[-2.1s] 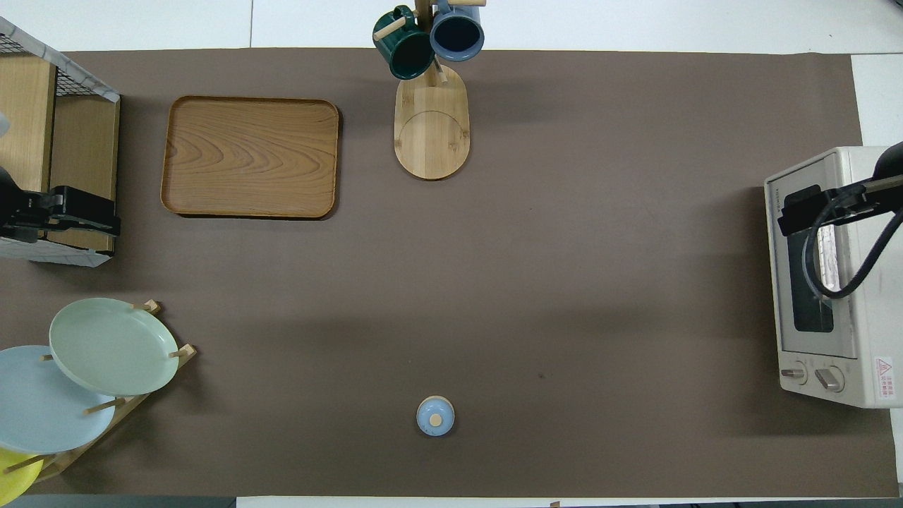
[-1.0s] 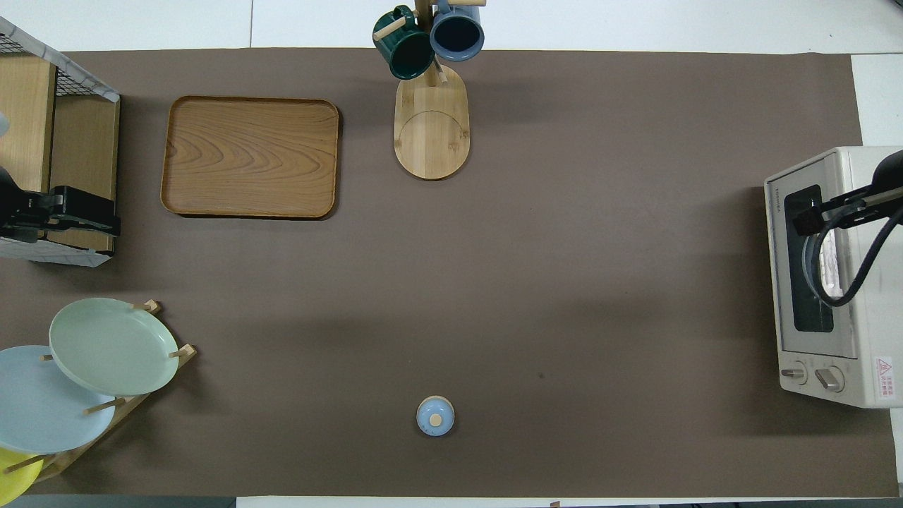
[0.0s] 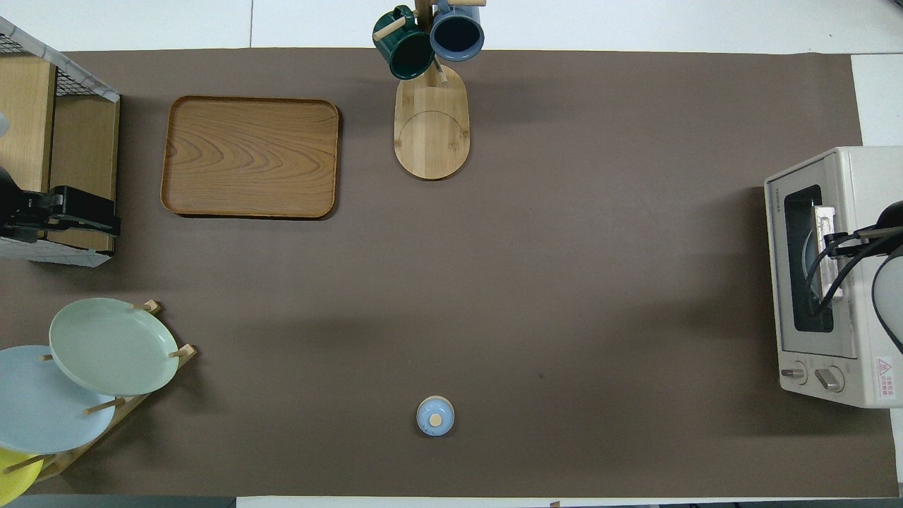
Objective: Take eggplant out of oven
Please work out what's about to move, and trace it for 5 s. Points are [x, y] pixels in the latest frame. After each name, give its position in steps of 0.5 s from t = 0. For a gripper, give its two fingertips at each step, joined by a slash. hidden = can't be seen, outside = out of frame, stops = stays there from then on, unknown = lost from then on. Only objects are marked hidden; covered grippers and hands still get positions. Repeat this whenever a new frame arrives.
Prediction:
toaster oven door: [811, 255] [808, 255] [803, 255] [779, 258] [752, 261] [737, 264] stops
robot's right gripper: [837, 250]/[837, 250] [829, 254]/[829, 254] [824, 256]/[823, 256] [760, 253]/[760, 253] [709, 250]/[708, 250] [685, 251]/[684, 251] [667, 253]/[667, 253] [663, 244]/[653, 244] [717, 249]/[692, 248] [757, 250]/[726, 252] [746, 258]/[723, 260]

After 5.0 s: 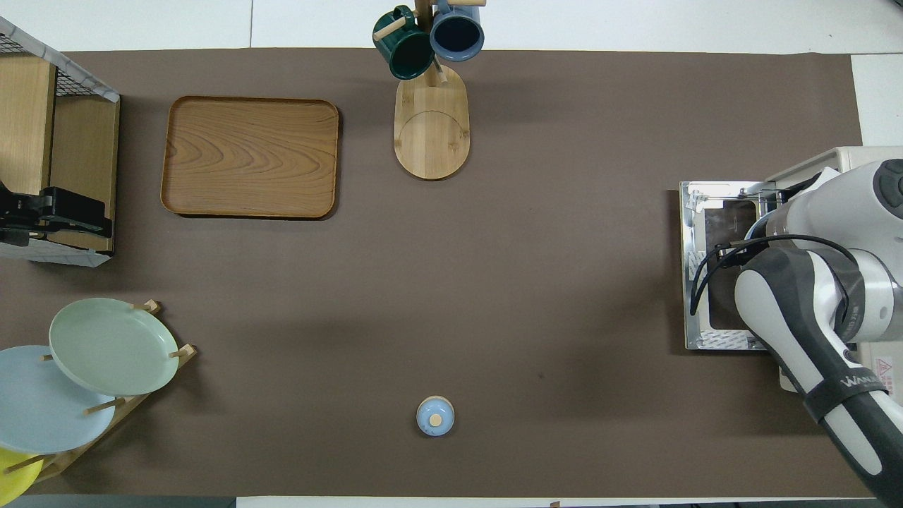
light blue plate: [796, 257] [790, 249] [730, 245] [642, 258] [513, 287] [449, 287] [433, 284] stops
dark purple eggplant: hidden hidden hidden hidden [514, 281] [457, 287] [447, 288] hidden [422, 284] stops
robot's left gripper: [101, 227]/[22, 236] [101, 228]/[23, 236] [107, 230]/[29, 238] [103, 229]/[26, 239] [87, 221]/[10, 230] [92, 217]/[17, 226] [93, 218]/[18, 227] [134, 227]/[62, 231] [260, 244]/[197, 241] [407, 250]/[353, 251] [448, 284]/[397, 288]
robot's right gripper: [746, 258]/[723, 260] [744, 260]/[741, 260] [684, 258]/[682, 258] [576, 275]/[575, 275] [447, 300]/[446, 301] [396, 297]/[394, 297] [389, 290]/[375, 292] [477, 240]/[465, 243] [626, 242]/[625, 242] [651, 257]/[651, 257] [663, 258]/[663, 258]

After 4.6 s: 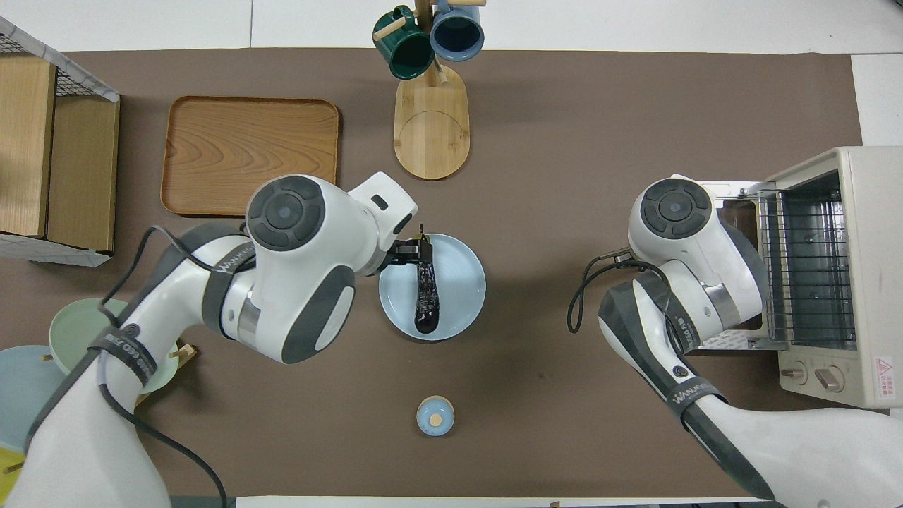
toaster oven door: [731, 265] [731, 265] [731, 265] [738, 264] [773, 260] [808, 256] stops
dark purple eggplant: [426, 284] [426, 284] [425, 284] [422, 281] [370, 241] [319, 201] [267, 169] [240, 141] stops
robot's left gripper: [415, 254]/[362, 255] [450, 286]/[400, 290] [454, 289]/[407, 295] [447, 294]/[412, 299] [437, 286]/[416, 289] [346, 212]/[324, 219] [241, 172]/[219, 177] [250, 150]/[230, 153] [254, 154]/[233, 156] [248, 137]/[200, 143] [176, 132]/[115, 142]
robot's right gripper: [652, 257]/[652, 257] [664, 258]/[664, 258] [677, 256]/[676, 256] [701, 250]/[701, 251] [800, 243]/[799, 243] [824, 255]/[823, 255] [822, 241]/[821, 241] [813, 231]/[768, 240] [830, 226]/[756, 243] stops

